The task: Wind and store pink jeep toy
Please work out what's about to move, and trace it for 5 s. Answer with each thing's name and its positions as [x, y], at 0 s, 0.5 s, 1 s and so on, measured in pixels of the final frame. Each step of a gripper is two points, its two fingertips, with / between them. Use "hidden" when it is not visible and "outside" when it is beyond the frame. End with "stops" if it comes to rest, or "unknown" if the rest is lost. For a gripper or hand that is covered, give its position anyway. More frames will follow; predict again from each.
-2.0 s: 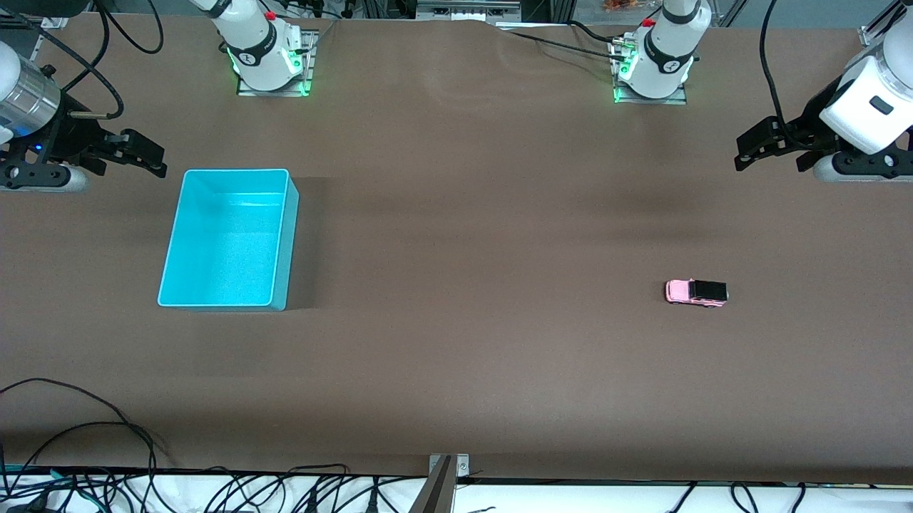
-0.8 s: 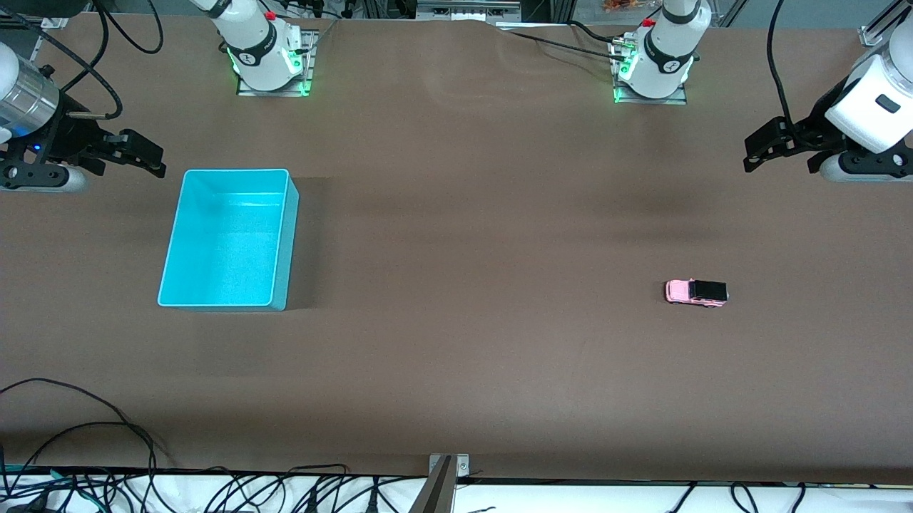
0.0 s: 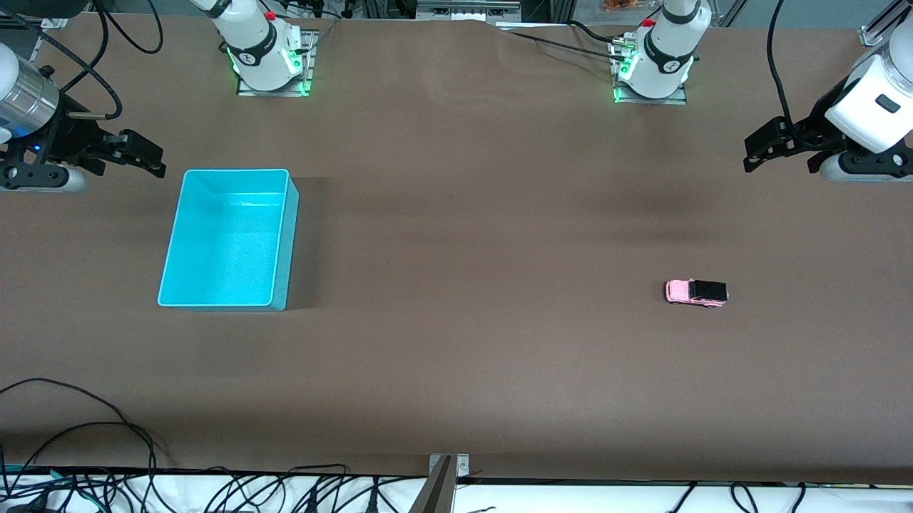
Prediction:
robot's left gripper: [749, 166]/[808, 166] [750, 166]/[809, 166] [753, 166]/[813, 167] [757, 175]/[815, 174] [755, 178]/[813, 177] [752, 182]/[810, 181] [741, 191]/[797, 190] [735, 192]/[789, 192] [728, 199]/[782, 198] [737, 198]/[790, 201] [741, 204]/[792, 220]

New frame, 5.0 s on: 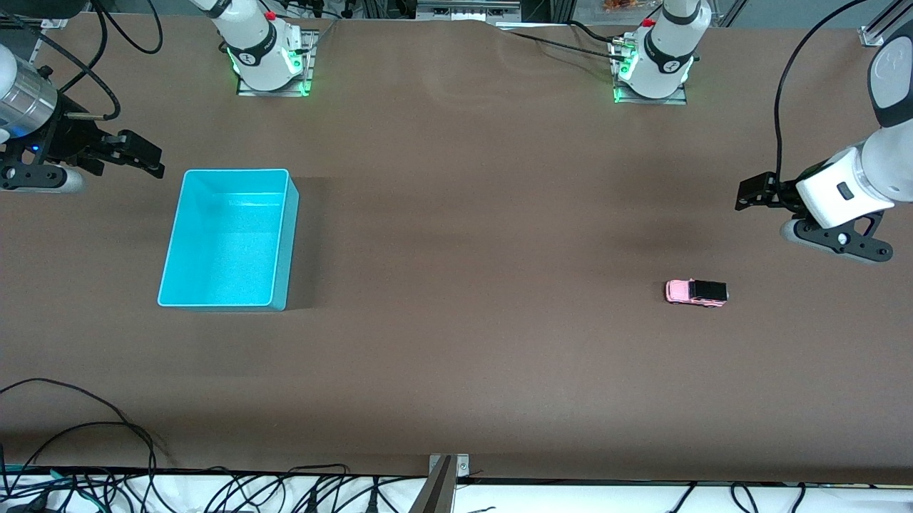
pink jeep toy: [696, 292] [696, 292] [696, 292] [696, 292] [696, 292] [696, 292] [694, 288] [693, 286] [705, 286] [737, 285] [771, 284]
robot's left gripper: [741, 204]/[792, 220] [744, 217]/[787, 244] [748, 238]/[772, 277] [735, 266]/[744, 308] [712, 268]/[716, 306] [704, 269]/[707, 305] [698, 275]/[699, 297] [697, 276]/[698, 296] [703, 276]/[705, 295] [749, 276]/[752, 295] [778, 275]/[781, 294]

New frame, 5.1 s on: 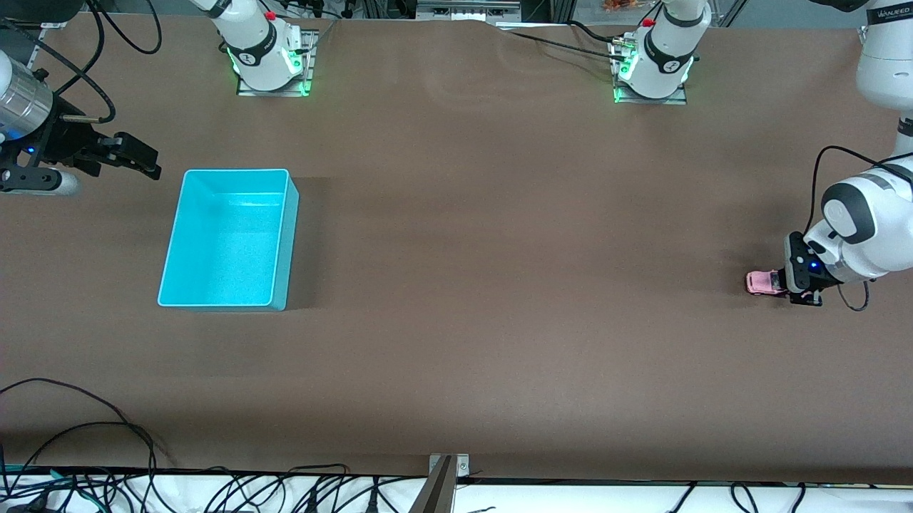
pink jeep toy: [778, 284] [787, 284] [789, 284] [761, 282] [733, 281] [682, 280] [589, 276] [478, 271] [385, 267] [328, 264] [317, 264]
robot's left gripper: [782, 275]/[785, 294] [792, 274]/[795, 293] [791, 269]/[795, 293] [803, 261]/[807, 298] [820, 257]/[828, 297] [806, 246]/[822, 286] [777, 223]/[801, 263] [740, 204]/[773, 241] [719, 194]/[760, 225] [716, 204]/[762, 229] [743, 226]/[798, 244]
robot's right gripper: [101, 171]/[156, 174] [101, 171]/[156, 174] [101, 171]/[156, 174] [101, 171]/[156, 174] [101, 171]/[156, 174] [101, 171]/[156, 174] [101, 171]/[156, 174] [101, 171]/[156, 174] [101, 171]/[156, 174] [107, 173]/[161, 175] [164, 179]/[216, 165]

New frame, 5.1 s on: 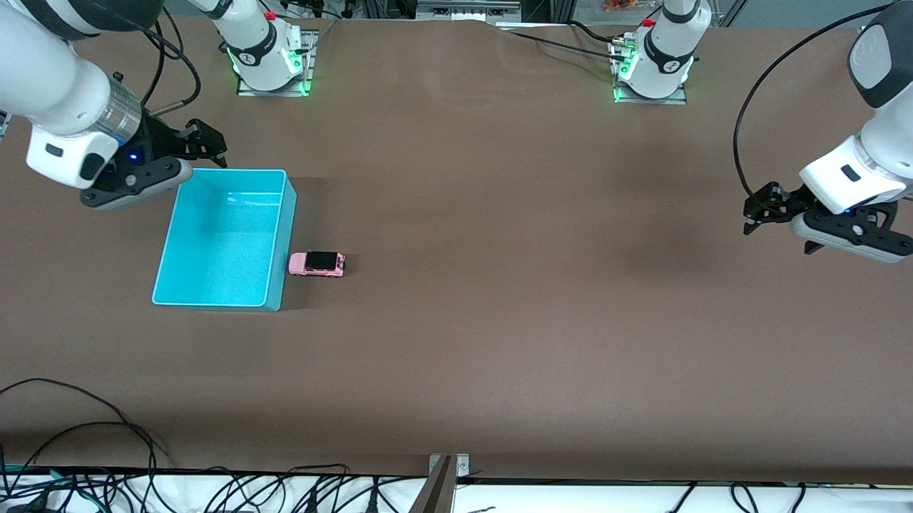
pink jeep toy: [317, 264] [317, 264] [317, 264] [317, 264] [317, 264] [316, 261] [302, 257] [279, 244] [254, 225] [228, 207] [222, 200]
robot's left gripper: [750, 230]/[806, 247] [742, 222]/[795, 237] [768, 208]/[826, 221] [778, 173]/[836, 183] [778, 182]/[837, 191] [768, 180]/[826, 188] [776, 183]/[835, 190] [781, 187]/[842, 194] [781, 185]/[841, 192] [788, 179]/[849, 186] [791, 174]/[854, 181]
robot's right gripper: [170, 184]/[220, 163] [212, 218]/[235, 175] [276, 251]/[280, 208] [305, 253]/[304, 214] [313, 271]/[313, 234] [316, 268]/[316, 247] [310, 272]/[310, 251] [233, 238]/[233, 214] [176, 204]/[175, 180] [212, 205]/[211, 184] [229, 210]/[229, 191]

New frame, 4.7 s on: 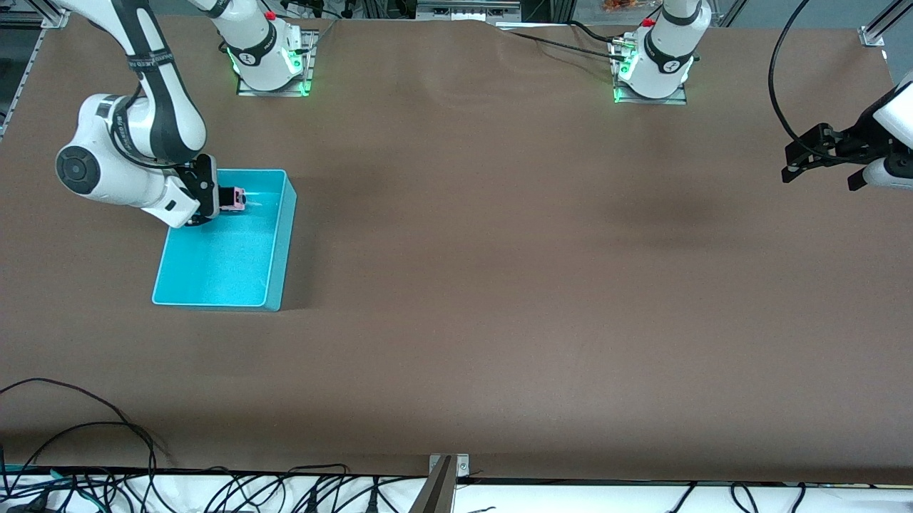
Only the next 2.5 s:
pink jeep toy: [218, 200] [225, 201] [232, 202] stops
robot's right gripper: [217, 208]/[216, 189] [235, 211]/[235, 192] [232, 225]/[231, 188] [172, 243]/[183, 199] [109, 228]/[154, 201] [50, 213]/[110, 207]

